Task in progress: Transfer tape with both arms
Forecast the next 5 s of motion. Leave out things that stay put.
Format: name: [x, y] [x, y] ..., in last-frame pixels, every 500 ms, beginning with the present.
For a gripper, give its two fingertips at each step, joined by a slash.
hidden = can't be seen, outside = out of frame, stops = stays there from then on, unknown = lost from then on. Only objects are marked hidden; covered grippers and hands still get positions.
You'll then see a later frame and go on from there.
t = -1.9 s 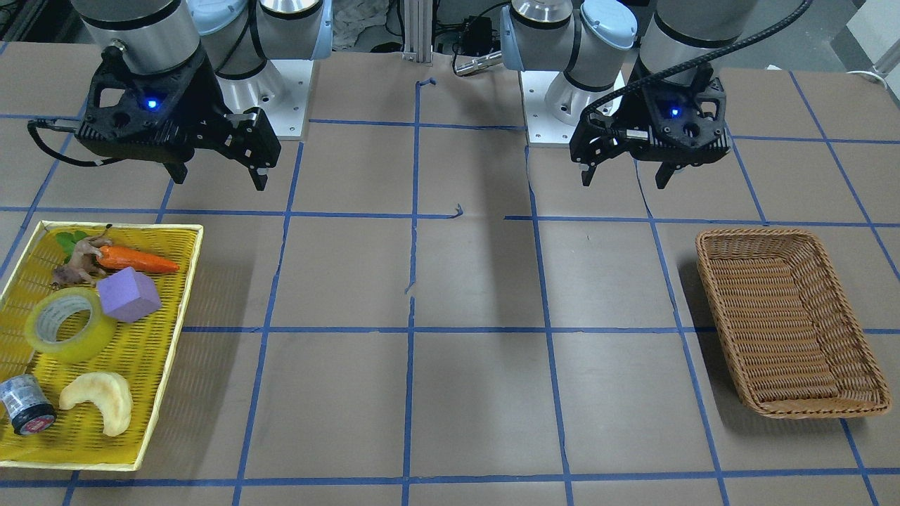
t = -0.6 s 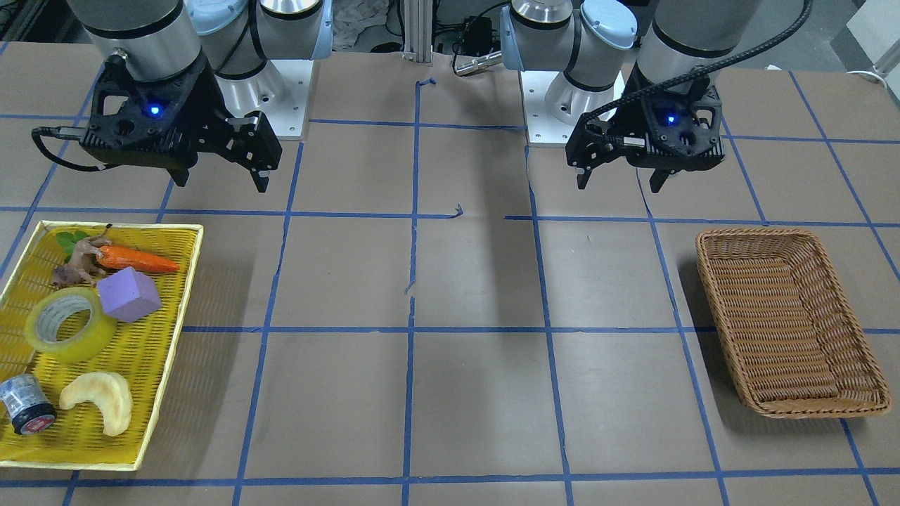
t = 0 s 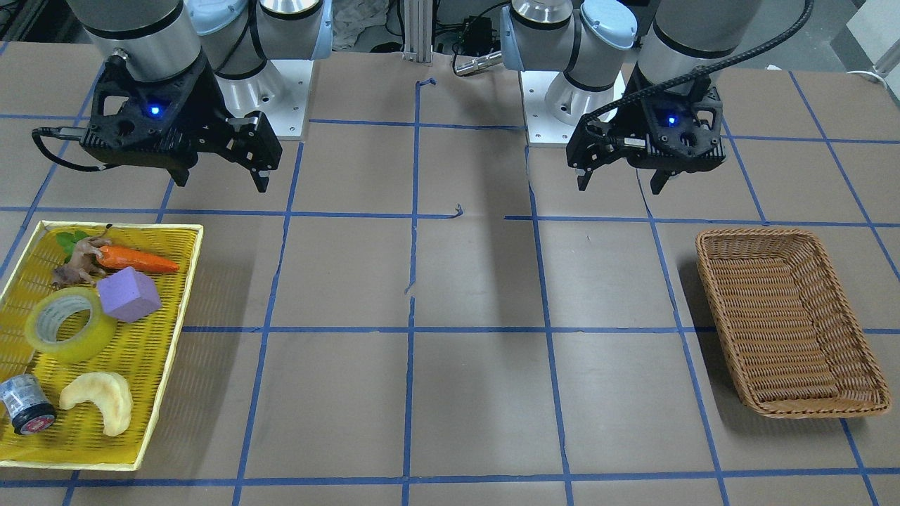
yellow tape roll: [70, 325] [70, 325] [70, 325] [70, 325] [70, 325] [70, 325] [70, 325] [63, 332] [73, 354] [197, 360] [322, 365]
robot's right gripper: [265, 189]/[193, 185] [265, 189]/[193, 185] [259, 193]/[186, 190] [172, 221]/[96, 234] [94, 299]/[27, 330] [73, 333]/[17, 369] [72, 335]/[36, 359] [50, 346]/[37, 354] [30, 376]/[14, 385] [162, 404]/[146, 411] [328, 371]/[315, 375]

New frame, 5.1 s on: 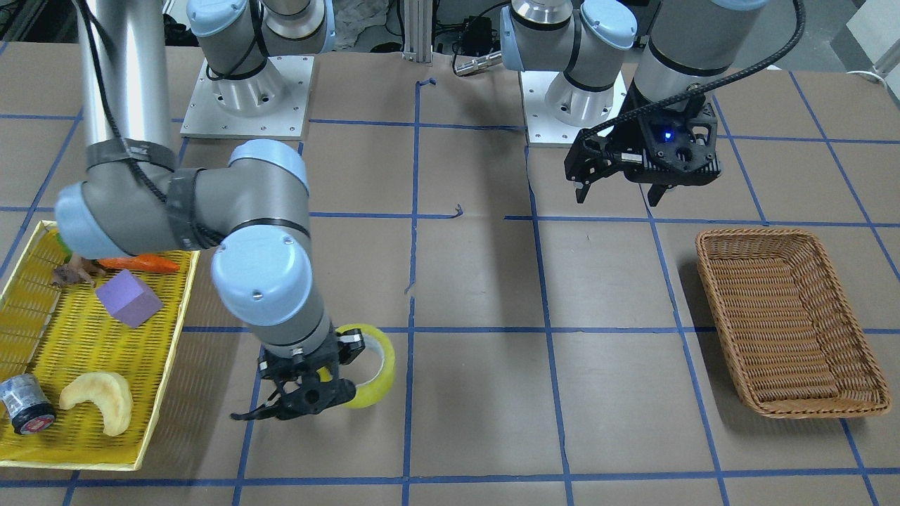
yellow tape roll: [359, 367] [397, 293] [410, 264] [408, 263] [408, 263] [408, 263] [408, 263] [408, 263] [405, 264] [402, 265] [453, 273]
robot's left gripper: [647, 202]/[582, 199] [647, 203]/[582, 201] [647, 205]/[582, 203] [646, 209]/[582, 207] [642, 237]/[578, 236] [555, 270]/[496, 266] [476, 272]/[425, 266] [454, 262]/[407, 257] [455, 263]/[409, 258] [443, 266]/[418, 264] [440, 270]/[429, 269]
robot's right gripper: [354, 344]/[341, 348] [391, 273]/[379, 276] [395, 263]/[384, 267] [409, 268]/[374, 279] [369, 285]/[307, 298] [246, 269]/[169, 272] [219, 209]/[138, 211] [221, 201]/[141, 204] stops

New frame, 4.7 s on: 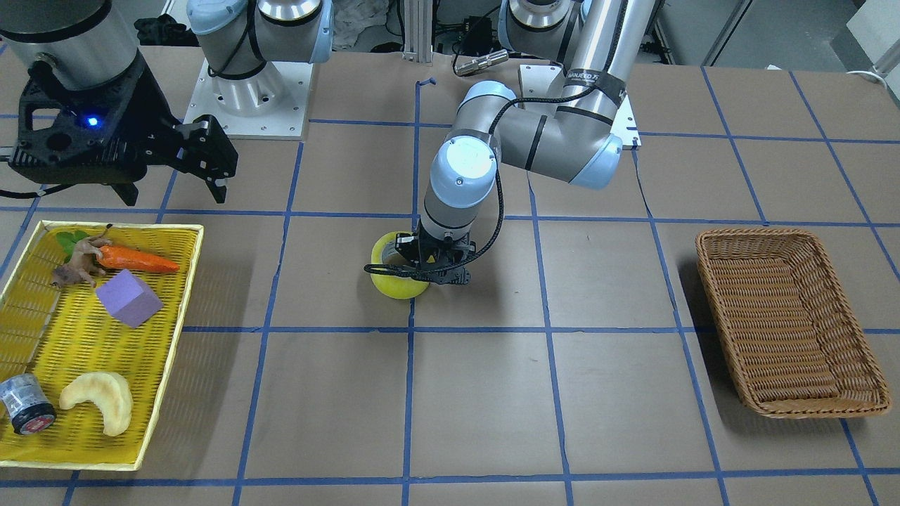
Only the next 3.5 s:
yellow tape roll: [401, 266] [497, 279] [594, 291] [670, 303] [726, 315] [781, 326] [797, 329] [797, 329]
robot's left gripper: [435, 267]/[424, 266] [470, 275]/[458, 275] [668, 291]/[654, 292] [817, 283]/[806, 284] [829, 307]/[819, 308] [841, 313]/[818, 319] [864, 290]/[813, 300] [803, 247]/[735, 253]

